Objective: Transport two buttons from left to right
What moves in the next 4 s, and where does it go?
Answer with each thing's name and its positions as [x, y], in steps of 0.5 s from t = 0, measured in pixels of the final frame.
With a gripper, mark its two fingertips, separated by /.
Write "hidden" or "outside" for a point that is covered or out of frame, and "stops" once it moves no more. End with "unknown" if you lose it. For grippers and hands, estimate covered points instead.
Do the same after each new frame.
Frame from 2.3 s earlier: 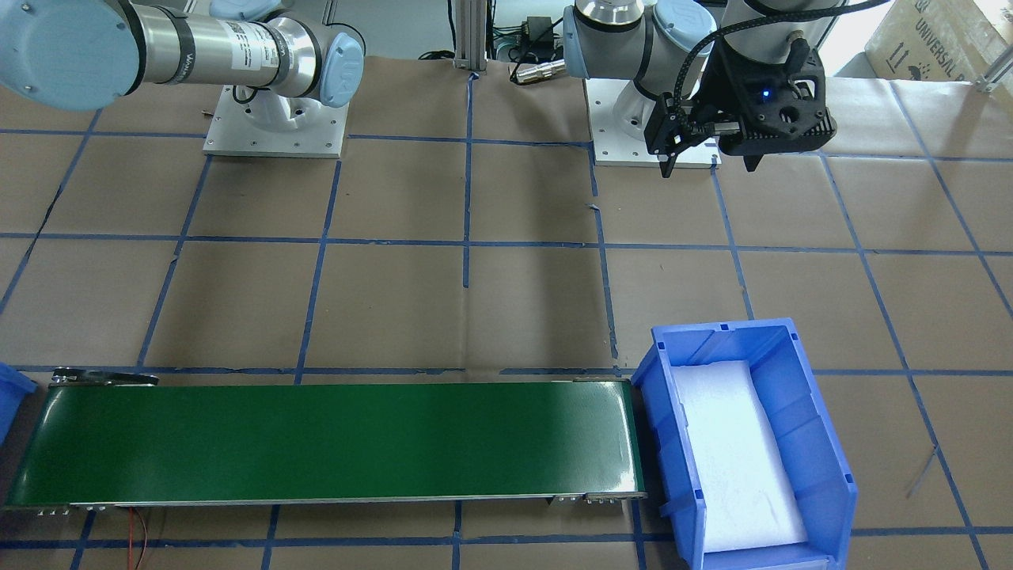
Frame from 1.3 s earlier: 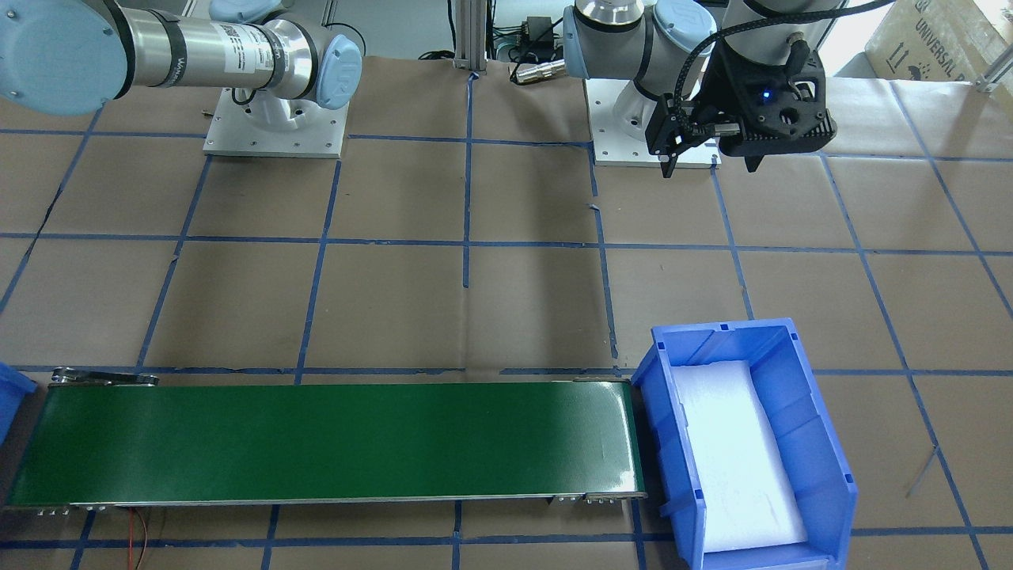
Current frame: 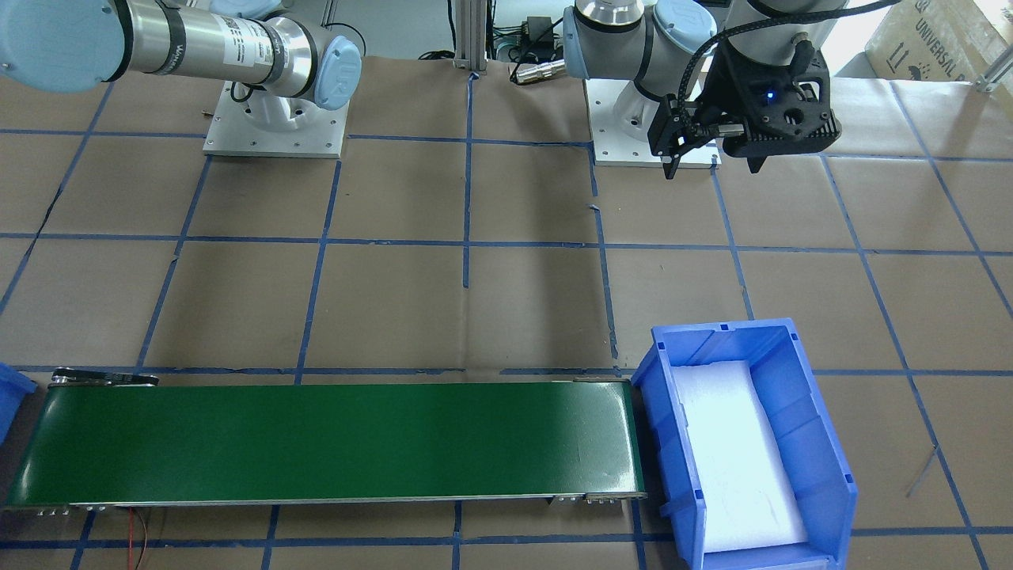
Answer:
robot's right gripper: outside outside outside [173, 428]/[94, 457] [243, 332]/[164, 351] [259, 232]/[184, 243] [266, 214]/[192, 223] stops

